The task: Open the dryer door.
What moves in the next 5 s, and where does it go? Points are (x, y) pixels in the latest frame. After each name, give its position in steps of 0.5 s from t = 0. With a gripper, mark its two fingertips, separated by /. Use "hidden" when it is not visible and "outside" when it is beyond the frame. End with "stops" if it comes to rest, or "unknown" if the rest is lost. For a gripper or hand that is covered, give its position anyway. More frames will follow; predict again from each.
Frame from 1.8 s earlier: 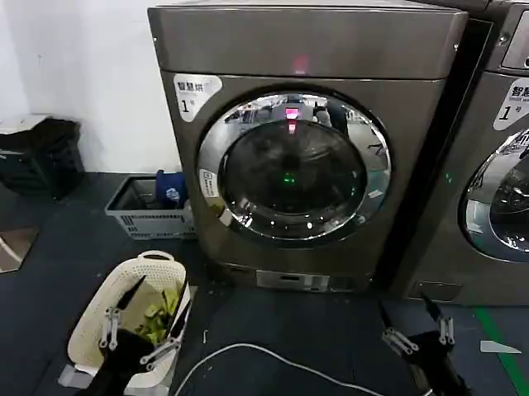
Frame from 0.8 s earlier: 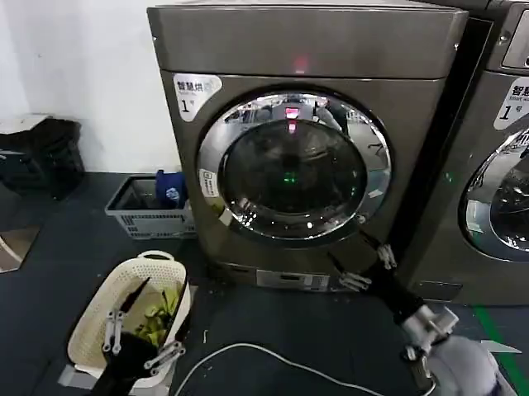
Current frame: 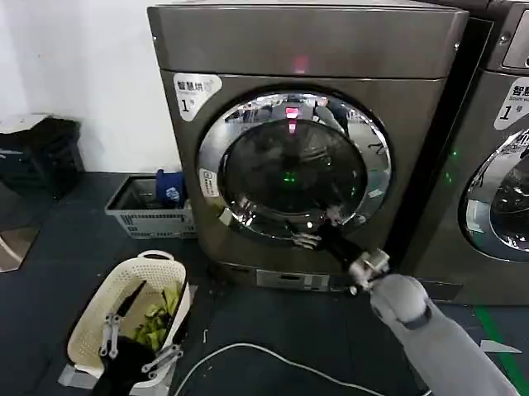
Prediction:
round chrome and glass dryer door: (294, 168) (294, 168) (294, 168) (294, 168) (294, 168) (294, 169) (292, 173) (289, 183) (294, 200) (311, 224) (324, 238)
left gripper: (145, 280)/(189, 312) (144, 280)/(189, 309) (143, 279)/(189, 306) (141, 279)/(189, 304) (140, 280)/(188, 305) (137, 281)/(185, 306) (124, 279)/(174, 301) (90, 269)/(142, 286) (88, 254)/(138, 271) (132, 235)/(172, 263) (186, 234)/(220, 270)
right gripper: (286, 221)/(314, 200) (266, 214)/(293, 192) (246, 207)/(273, 183) (226, 200)/(252, 175) (215, 194)/(240, 172) (203, 194)/(225, 171) (194, 209)/(214, 180) (199, 238)/(216, 201) (220, 279)/(224, 231) (266, 335)/(259, 270) (320, 327)/(321, 270)

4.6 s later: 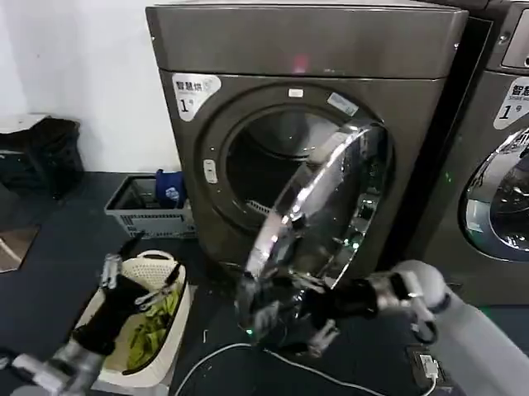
round chrome and glass dryer door: (315, 229) (326, 240) (346, 248) (366, 255) (391, 261) (434, 258) (469, 254) (488, 243) (492, 236) (491, 220) (491, 219)
left gripper: (143, 231)/(180, 262) (197, 235)/(230, 272) (239, 233)/(273, 272) (281, 230)/(317, 271) (325, 229)/(362, 271) (376, 229)/(414, 274) (426, 227)/(458, 274) (439, 219)/(462, 261) (415, 208)/(440, 246) (413, 204)/(439, 238) (448, 210)/(475, 255)
right gripper: (277, 347)/(268, 279) (331, 322)/(335, 268) outside outside outside outside outside outside outside outside outside

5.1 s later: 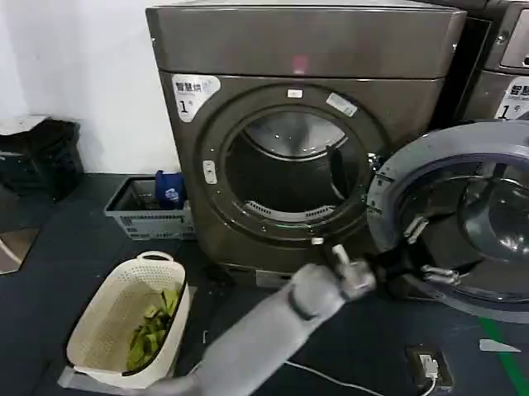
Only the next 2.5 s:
left gripper: (456, 212)/(484, 259) (349, 238)/(367, 288) (241, 287)/(252, 304) (168, 307)/(172, 315) (149, 304)/(151, 308) (142, 304)/(145, 307)

